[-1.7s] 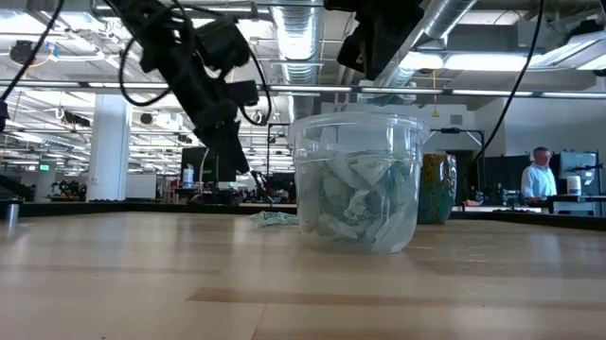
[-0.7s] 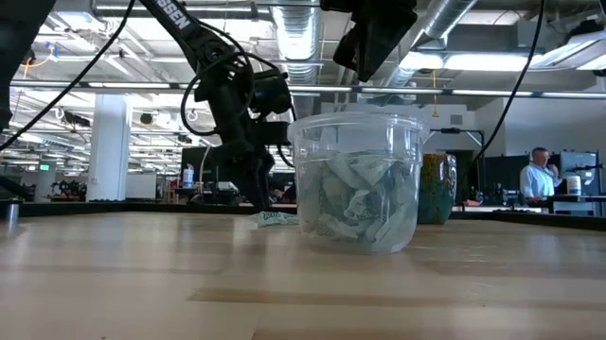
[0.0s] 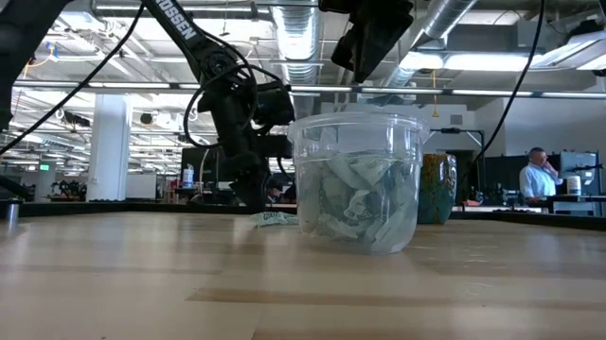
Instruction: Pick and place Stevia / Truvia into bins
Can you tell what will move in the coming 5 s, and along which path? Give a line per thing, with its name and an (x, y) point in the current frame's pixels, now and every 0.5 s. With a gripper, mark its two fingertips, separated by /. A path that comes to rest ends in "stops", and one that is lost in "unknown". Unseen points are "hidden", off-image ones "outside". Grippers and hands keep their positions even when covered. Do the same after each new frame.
white and green sweetener packet: (269, 216) (271, 215) (269, 190) (271, 97) hidden (391, 8) (380, 33) (384, 89) (387, 124) stops
robot's left gripper: (266, 220)/(265, 221) (273, 218)/(272, 219) (265, 204)/(265, 204) (259, 117)/(259, 117) outside (382, 24)/(382, 24) (355, 62)/(356, 61) (333, 64)/(340, 41) (221, 30)/(227, 19) (202, 16)/(207, 9) (191, 22)/(195, 18)
robot's right gripper: (364, 75)/(359, 81) (363, 75)/(358, 80) (363, 76)/(358, 82) (358, 58)/(355, 63) (347, 78)/(345, 82) (342, 69)/(339, 73) (330, 65)/(327, 70) (323, 114)/(320, 119) (299, 118)/(296, 124) (291, 195)/(292, 197) (284, 197)/(285, 198)

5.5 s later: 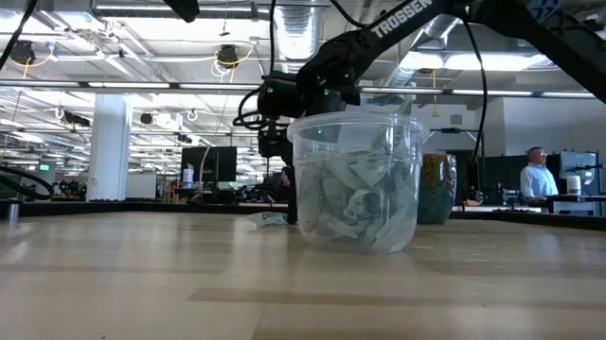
white and green sweetener packet: (390, 127) (390, 127) (390, 127) (390, 127) (389, 129) (386, 135) (383, 141) stops
white and green sweetener packet: (292, 219) (294, 218) (326, 158) (354, 94) (366, 36) (378, 65) (390, 95) (397, 112) stops
white and green sweetener packet: (267, 220) (267, 220) (267, 220) (267, 220) (267, 220) (267, 220) (267, 220) (267, 220) (265, 219) (264, 219) (276, 197)
robot's left gripper: (192, 22)/(195, 18) (195, 21)/(198, 18) (191, 23)/(196, 19) (200, 40)/(206, 38) (228, 72)/(234, 70) (268, 125)/(272, 120) (277, 175)/(283, 171) (275, 200)/(285, 197) (263, 225)/(277, 225) (266, 225)/(274, 226) (279, 209)/(280, 209)
robot's right gripper: (292, 227)/(293, 226) (292, 226)/(293, 225) (309, 209)/(309, 209) (342, 118)/(342, 118) (366, 33)/(364, 34) outside outside (392, 35)/(378, 48) (386, 40)/(374, 51) (383, 46)/(371, 57) (388, 54)/(378, 64)

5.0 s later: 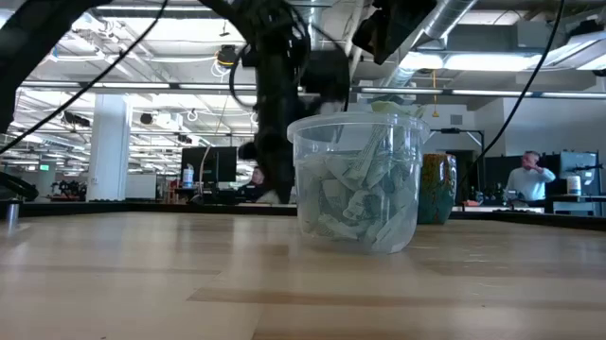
white and green sweetener packet: (276, 197) (300, 182) (325, 166) (345, 153) stops
robot's left gripper: (279, 209)/(280, 209) (340, 69)/(340, 69) (354, 70)/(354, 70) (355, 78)/(359, 65) (362, 46)/(368, 30) outside outside outside outside outside outside
robot's right gripper: (388, 54)/(378, 64) (405, 17)/(397, 27) (421, 32)/(414, 41) (420, 32)/(414, 40) (420, 32)/(414, 40) (421, 32)/(415, 41) (416, 11)/(412, 22) outside outside outside outside

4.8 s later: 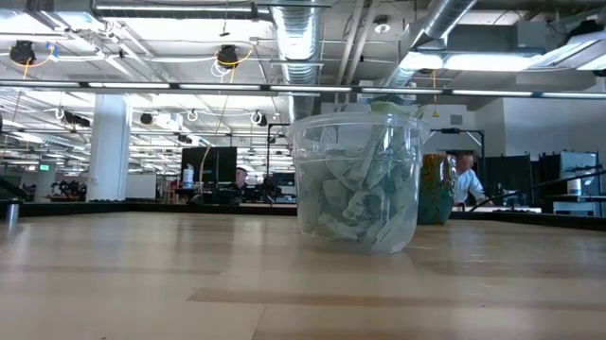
robot's left gripper: outside outside outside outside (149, 1)/(149, 1) (154, 17)/(154, 17) (163, 44)/(163, 44) (168, 94)/(168, 94) (165, 115)/(165, 115) stops
robot's right gripper: outside outside outside outside outside (487, 4)/(487, 4) (474, 35)/(474, 35) (461, 105)/(461, 105) (459, 114)/(459, 114) stops

